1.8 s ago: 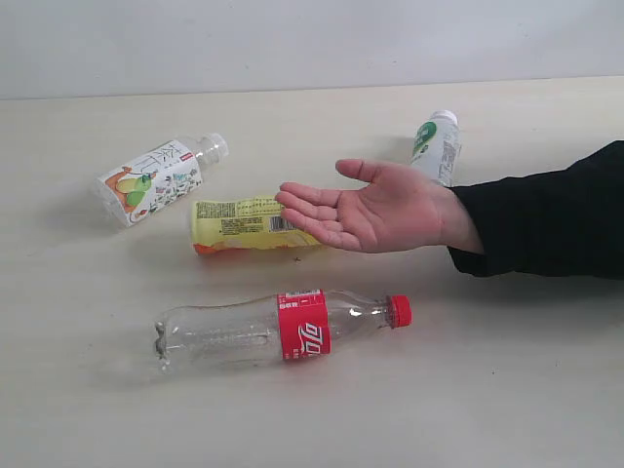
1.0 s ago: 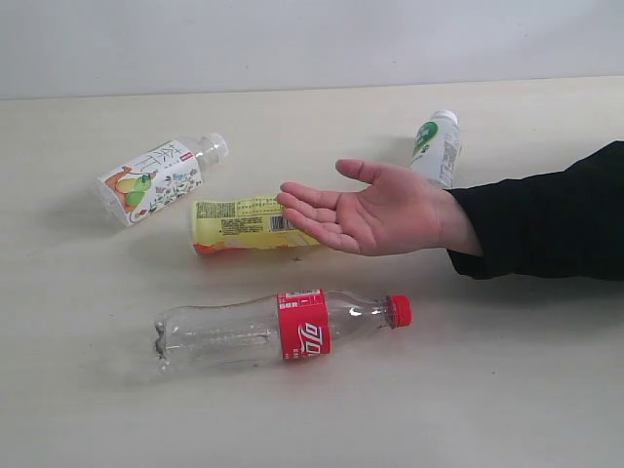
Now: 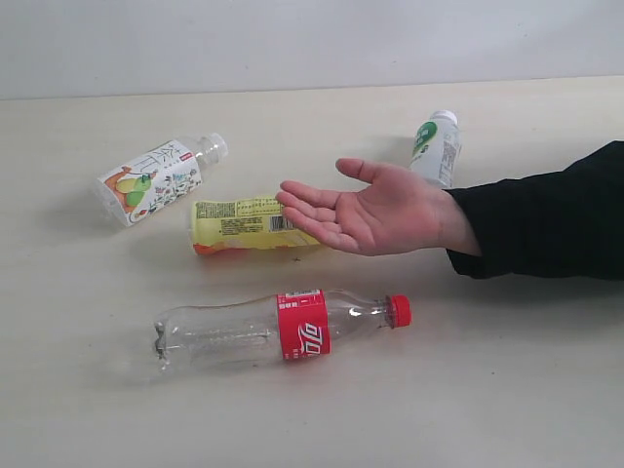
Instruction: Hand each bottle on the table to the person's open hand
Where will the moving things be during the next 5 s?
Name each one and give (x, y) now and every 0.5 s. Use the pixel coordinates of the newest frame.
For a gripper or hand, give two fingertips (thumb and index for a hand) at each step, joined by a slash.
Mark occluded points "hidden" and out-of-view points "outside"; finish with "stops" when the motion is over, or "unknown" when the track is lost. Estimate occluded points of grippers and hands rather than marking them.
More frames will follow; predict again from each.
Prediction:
clear cola bottle with red label: (278, 329) (278, 329) (278, 329) (278, 329) (278, 329) (277, 326) (273, 333) (319, 346) (396, 115) (369, 185) (356, 189)
robot's left gripper: outside (0, 148)/(1, 149) (190, 260)/(196, 286) (225, 253)/(240, 336) (239, 273)/(253, 353) (241, 296)/(254, 366) (219, 338)/(223, 378) (263, 364)/(264, 418) (382, 145)/(436, 133) (363, 210)/(405, 193) (349, 210)/(399, 186)

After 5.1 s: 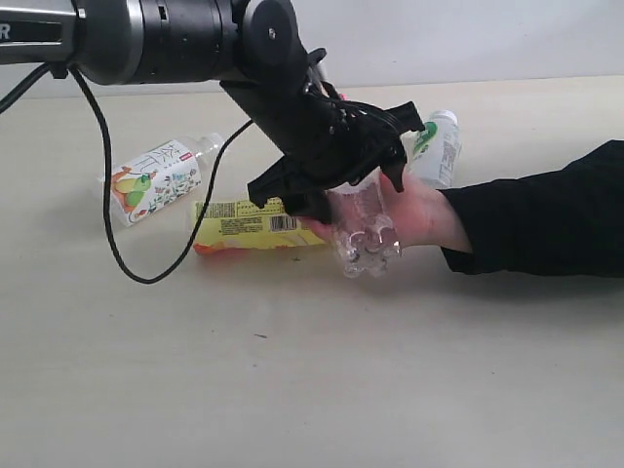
clear cola bottle with red label: (354, 190) (353, 191) (368, 191) (408, 190) (471, 179) (590, 137) hidden hidden hidden hidden hidden
person's hand: (339, 164)/(294, 182) (337, 161)/(302, 174) (356, 157)/(321, 171) (405, 151)/(359, 174) (460, 135)/(416, 168) (527, 91)/(524, 132) outside outside (504, 128)/(488, 175) (422, 145)/(394, 173) (353, 170)/(310, 185)
robot's left gripper: (342, 208)/(402, 180) (331, 193)/(413, 166) (267, 156)/(355, 152) (182, 120)/(202, 128) (62, 118)/(63, 118) (10, 111)/(11, 111) (81, 102)/(91, 107) (111, 109)/(155, 137) (126, 131)/(172, 157) (133, 158)/(179, 185) (141, 169)/(173, 188)

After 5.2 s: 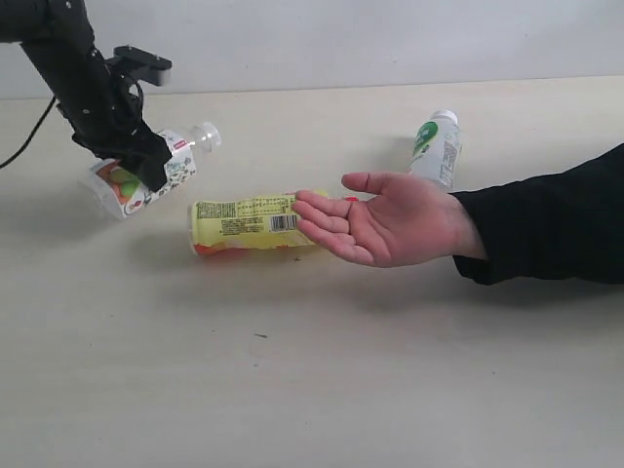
clear bottle with fruit label: (149, 170) (143, 122) (217, 143) (290, 165) (337, 178) (344, 178) (390, 164) (550, 107) hidden hidden hidden
person's hand: (343, 179)/(296, 194) (334, 174)/(282, 190) (334, 172)/(280, 190) (334, 171)/(279, 191) (335, 169)/(282, 187) (338, 163)/(294, 178) (369, 142)/(344, 157) (482, 74)/(507, 103) outside outside (349, 209)/(303, 221)
robot's left gripper: (132, 160)/(167, 178) (126, 113)/(177, 123) (219, 130)/(286, 141) (274, 167)/(343, 158) (317, 187)/(379, 174) (313, 182)/(397, 168) (309, 135)/(407, 137) (196, 47)/(298, 100) (47, 163)/(131, 223) (115, 125)/(170, 195) (187, 150)/(216, 220)

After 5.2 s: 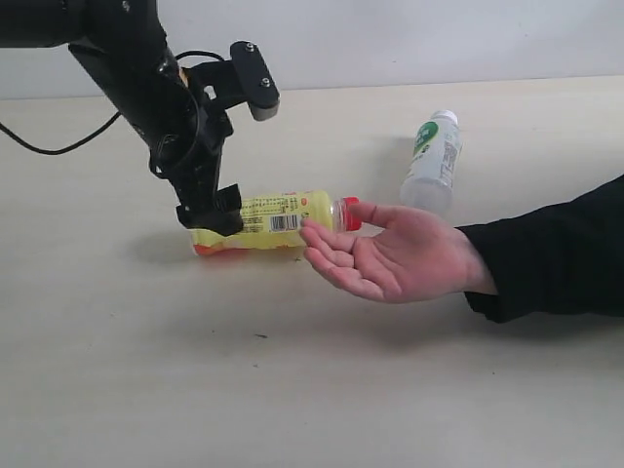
yellow bottle with red cap: (271, 222) (270, 218) (269, 213) (240, 182) (203, 143) (241, 157) (308, 180) (367, 193) (390, 204) (382, 214) (387, 218)
person's hand: (349, 209)/(303, 221) (348, 206)/(301, 219) (347, 203)/(298, 216) (347, 204)/(297, 218) (347, 206)/(296, 222) (347, 206)/(296, 222) (348, 204)/(297, 219) (351, 201)/(299, 212) (357, 195)/(300, 207) (358, 193)/(307, 205) (374, 187)/(328, 199)
robot's left gripper: (218, 152)/(238, 221) (243, 173)/(251, 240) (247, 189)/(253, 232) (212, 138)/(230, 181) (155, 127)/(203, 160) (217, 169)/(288, 179) (279, 200)/(349, 191) (351, 216)/(416, 203) (364, 218)/(429, 203) (353, 219)/(440, 202) (343, 178)/(443, 164)

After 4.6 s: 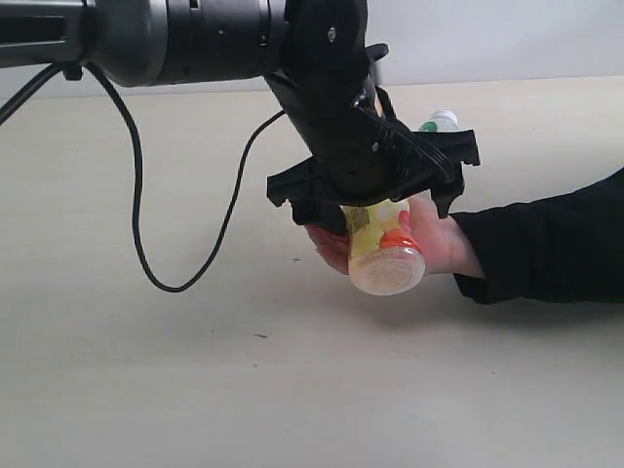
yellow bottle with red cap: (380, 215) (389, 219) (485, 197) (621, 161) hidden hidden hidden hidden hidden hidden hidden
person's hand: (359, 193)/(308, 205) (378, 185)/(333, 198) (474, 168)/(451, 188) (601, 149)/(606, 179) outside outside (388, 189)/(346, 207) (356, 194)/(308, 201) (343, 197)/(293, 199) (342, 192)/(287, 201) (341, 193)/(283, 206)
robot's left gripper: (350, 219)/(444, 202) (338, 167)/(440, 158) (281, 126)/(329, 142) (214, 100)/(216, 101) (43, 217)/(43, 218) (23, 252)/(23, 253) stops
robot's right gripper: outside outside outside outside outside outside outside outside outside (528, 37)/(529, 37) (394, 103)/(457, 106)

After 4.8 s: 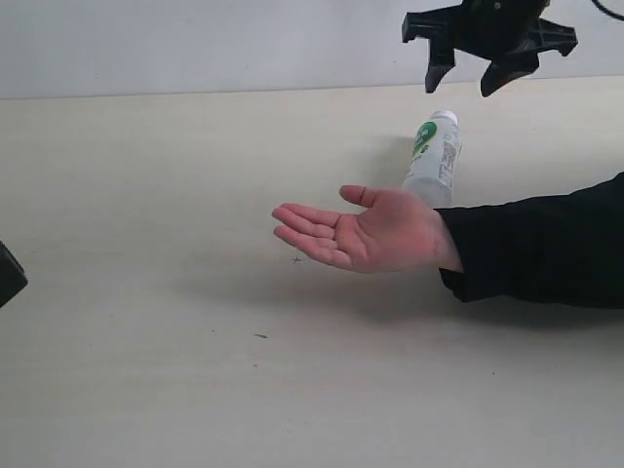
white bottle with green label: (432, 164) (434, 165) (436, 164) (436, 150) (444, 86) (388, 133) (361, 190) (358, 210) (358, 214) (358, 221) (410, 244)
person's hand: (341, 191)/(282, 206) (340, 194)/(283, 207) (339, 197)/(285, 208) (339, 199)/(286, 209) (339, 201)/(286, 210) (339, 200)/(287, 206) (341, 195)/(289, 200) (342, 191)/(292, 198) (344, 189)/(296, 198) (349, 189)/(300, 205) (405, 199)/(352, 229)
robot's right gripper: (411, 54)/(463, 57) (395, 114)/(455, 117) (398, 127)/(445, 131) (396, 118)/(442, 122) (392, 26)/(447, 32) (296, 103)/(354, 99) (301, 157)/(358, 150) (301, 173)/(357, 169) (290, 162)/(355, 155) outside outside

